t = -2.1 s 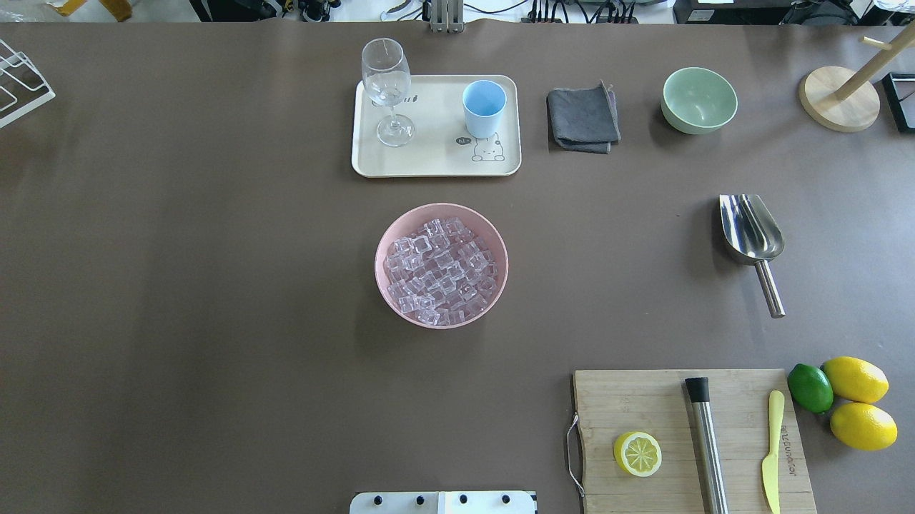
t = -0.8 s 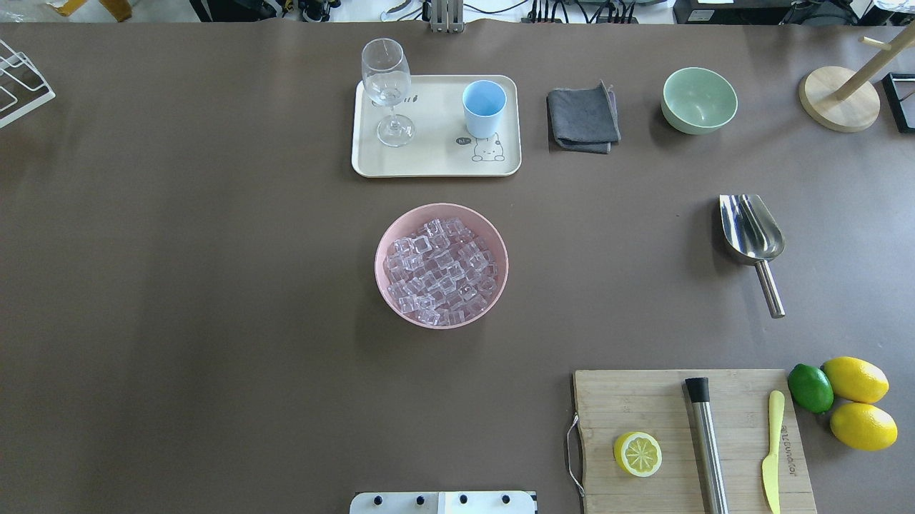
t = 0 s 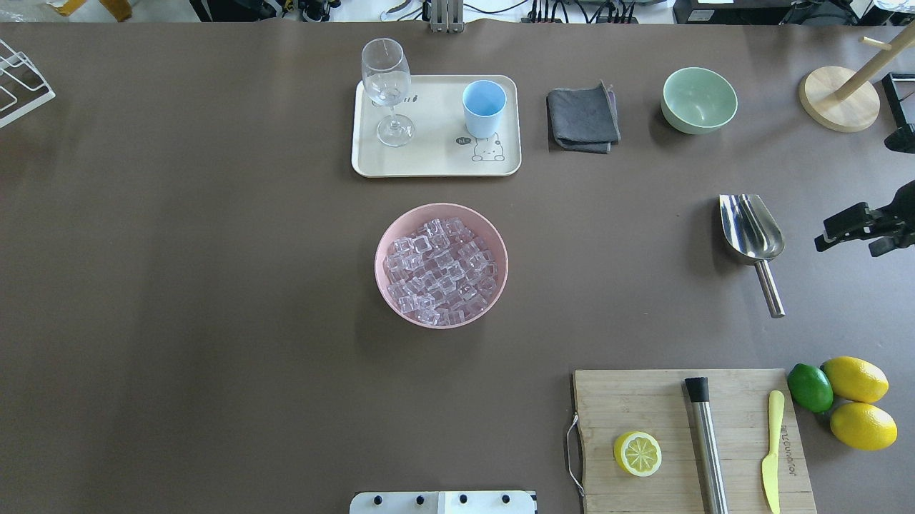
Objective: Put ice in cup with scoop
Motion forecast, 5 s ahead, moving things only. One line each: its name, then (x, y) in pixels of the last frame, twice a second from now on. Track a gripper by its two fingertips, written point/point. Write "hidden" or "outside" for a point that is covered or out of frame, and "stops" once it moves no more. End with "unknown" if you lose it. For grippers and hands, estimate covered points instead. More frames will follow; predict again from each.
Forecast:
metal scoop: (753, 243) (753, 243) (753, 243) (754, 243) (756, 242) (753, 230) (739, 201) (713, 180) (703, 198) (712, 225) (706, 199)
robot's left gripper: outside outside outside outside outside/(5, 248) (96, 238)/(118, 267) (203, 277)/(205, 321) (257, 278)/(256, 326) (305, 276)/(301, 328) (343, 266)/(337, 318) (360, 259)/(352, 310)
robot's right gripper: (819, 247)/(870, 252) (771, 270)/(822, 276) (754, 294)/(805, 297) (743, 303)/(787, 303) (754, 305)/(765, 306) (751, 302)/(763, 302) (744, 267)/(756, 266) (744, 248)/(754, 241) (760, 253)/(764, 242) (797, 241)/(794, 227) (796, 183)/(788, 171)

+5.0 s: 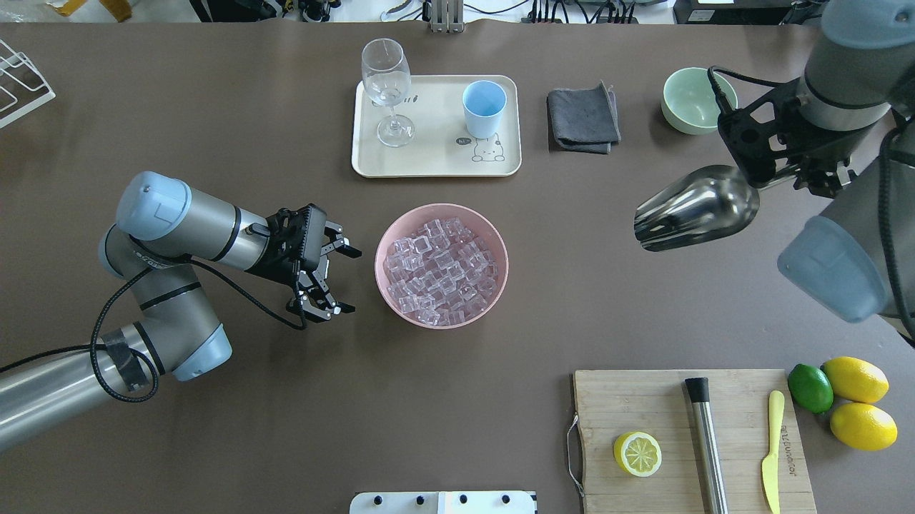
metal scoop: (711, 201) (648, 160) (600, 195) (587, 232) (568, 227) (551, 223) (542, 227) (530, 235) (516, 247) (502, 253) (490, 255)
robot's left gripper: (359, 260)/(351, 310) (373, 252)/(369, 301) (395, 269)/(392, 318) (398, 272)/(395, 321) (394, 262)/(393, 311) (400, 258)/(401, 307) stops
robot's right gripper: (799, 186)/(791, 174) (738, 141)/(730, 129) (694, 171)/(687, 159) (684, 214)/(677, 202) (669, 215)/(664, 203) (647, 213)/(643, 201) (637, 217)/(635, 205) (623, 223)/(621, 210) (611, 246)/(610, 233) (599, 250)/(599, 238) (586, 252)/(586, 240)

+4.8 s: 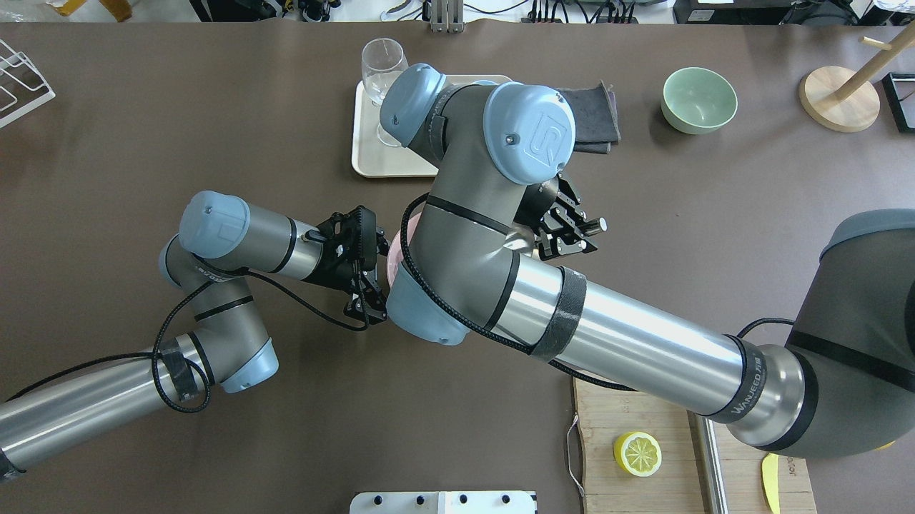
metal scoop: (493, 254) (484, 257) (475, 260) (466, 263) (466, 263) (469, 264) stops
robot's right gripper: (591, 250)/(591, 238) (576, 256)/(576, 244) (565, 262)/(565, 249) (552, 262)/(552, 250) (548, 263)/(549, 250) (551, 265)/(552, 252) (558, 272)/(559, 259) (566, 281)/(568, 268) (556, 284)/(559, 271) (550, 288)/(554, 276) (543, 288)/(547, 276)

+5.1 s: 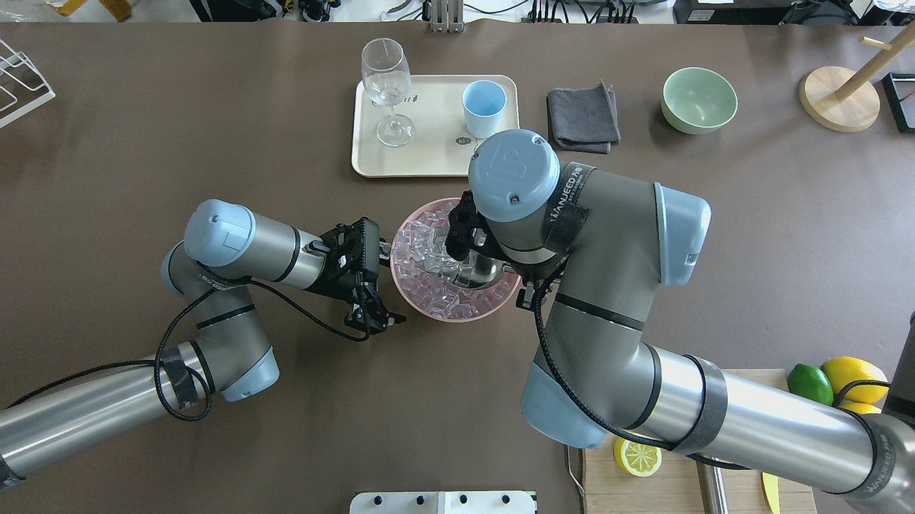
metal scoop: (475, 263) (476, 261) (474, 257) (476, 253) (476, 246) (476, 228) (490, 184) (556, 148) (588, 115) (574, 99) (562, 95)
clear ice cubes: (440, 254) (444, 252) (442, 248) (447, 243) (449, 233) (454, 216) (480, 177) (546, 144) (574, 109) (558, 91) (548, 85)
robot's left gripper: (403, 272)/(403, 321) (403, 273)/(403, 322) (403, 274)/(403, 323) (404, 273)/(404, 322) (405, 273)/(406, 321) (405, 272)/(406, 321) (405, 273)/(405, 321) (389, 269)/(389, 316) (328, 263)/(334, 310) (248, 243)/(257, 290) (173, 191)/(191, 240)
robot's right gripper: (545, 289)/(548, 276) (550, 293)/(554, 280) (543, 294)/(548, 281) (548, 297)/(553, 284) (541, 294)/(547, 282) (531, 289)/(538, 279) (535, 254)/(544, 245) (599, 217)/(608, 210) (619, 177)/(630, 171) (599, 152)/(610, 147) (591, 149)/(603, 144)

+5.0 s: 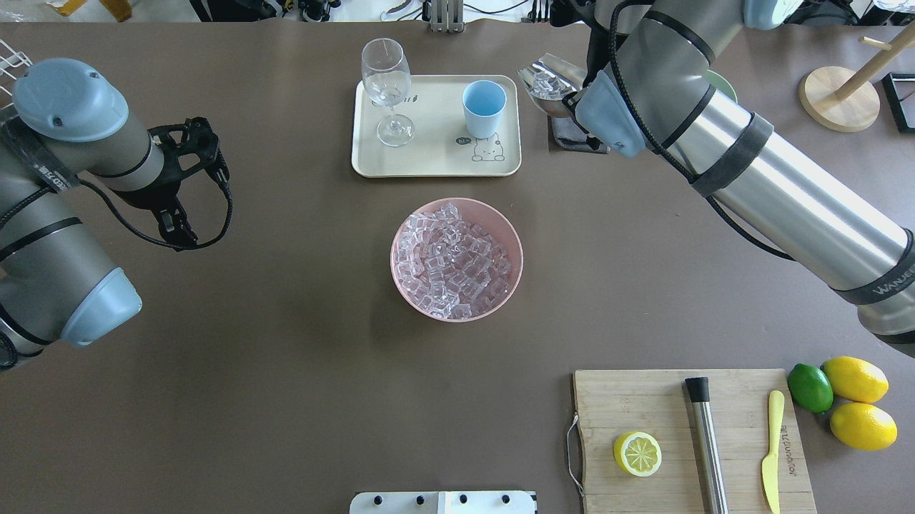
metal scoop: (563, 94) (549, 108) (541, 118) (533, 120) (534, 115) (538, 112) (552, 110) (654, 127) (740, 146) (751, 180) (736, 221)
clear ice cubes: (549, 84) (534, 100) (522, 112) (512, 111) (496, 106) (489, 103) stops
robot's left gripper: (177, 193)/(194, 241) (140, 188)/(160, 237) outside/(21, 215) outside outside outside outside outside outside outside outside
robot's right gripper: (592, 148)/(603, 144) (585, 159)/(597, 154) (584, 166)/(595, 160) (576, 160)/(587, 154) (573, 153)/(584, 147) (571, 145)/(581, 139) (598, 141)/(608, 135) (707, 168)/(718, 162) (775, 209)/(788, 205) (765, 241)/(778, 240) (739, 285)/(752, 285)

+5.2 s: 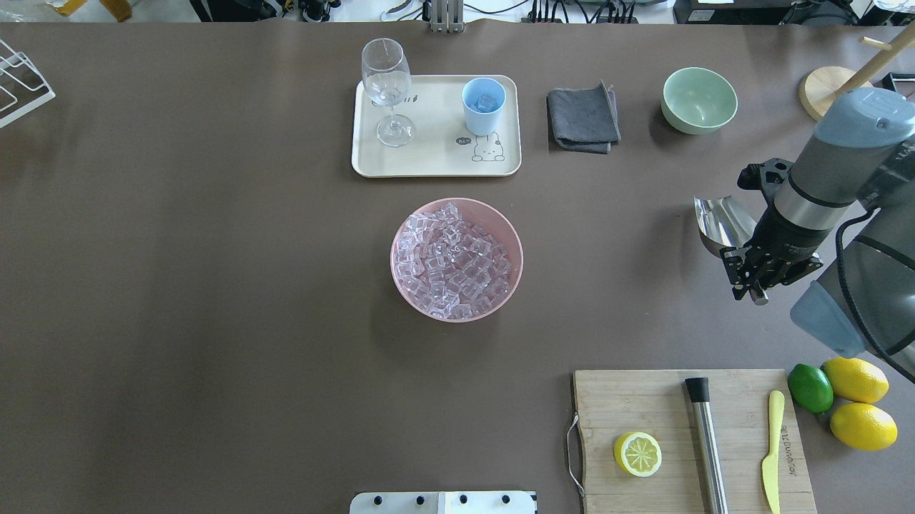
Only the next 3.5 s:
metal scoop: (729, 240) (723, 250) (721, 257) stops
robot's right gripper: (735, 298)/(748, 298) (731, 311)/(744, 312) (722, 314)/(752, 314) (715, 299)/(772, 300) (793, 213)/(853, 219) outside outside outside

